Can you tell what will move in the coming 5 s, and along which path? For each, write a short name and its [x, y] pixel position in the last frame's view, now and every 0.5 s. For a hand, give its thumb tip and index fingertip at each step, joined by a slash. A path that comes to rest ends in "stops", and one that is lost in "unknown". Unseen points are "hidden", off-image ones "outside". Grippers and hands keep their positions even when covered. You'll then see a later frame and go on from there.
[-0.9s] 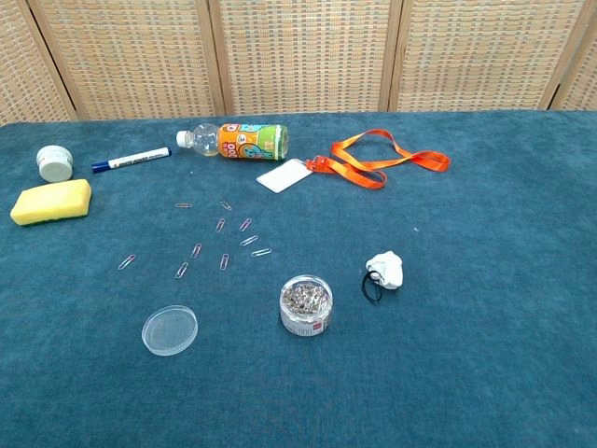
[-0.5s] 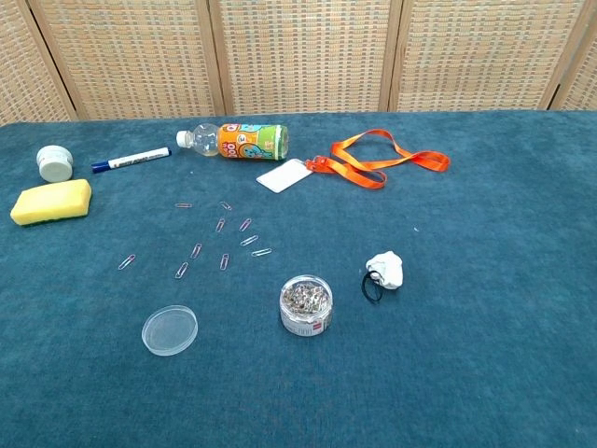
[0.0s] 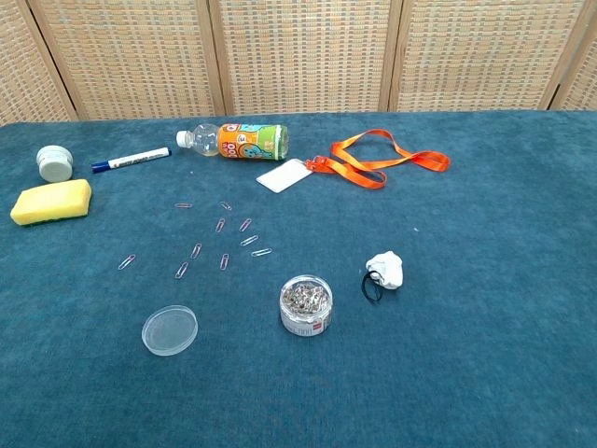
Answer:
silver paper clip: [196, 251] [196, 251] [196, 251] [196, 251] [196, 251] [194, 248] [189, 247] [186, 246] [184, 242] [207, 220] [273, 240]
robot hand: outside [109, 213]/[150, 179] [154, 234]/[185, 213] [184, 248]/[206, 235] [200, 254]/[215, 245] [198, 251]/[210, 244] [183, 245]/[197, 236] [181, 246]/[195, 238] [183, 244]/[190, 239] [207, 222]/[209, 218] [273, 242]/[276, 238]

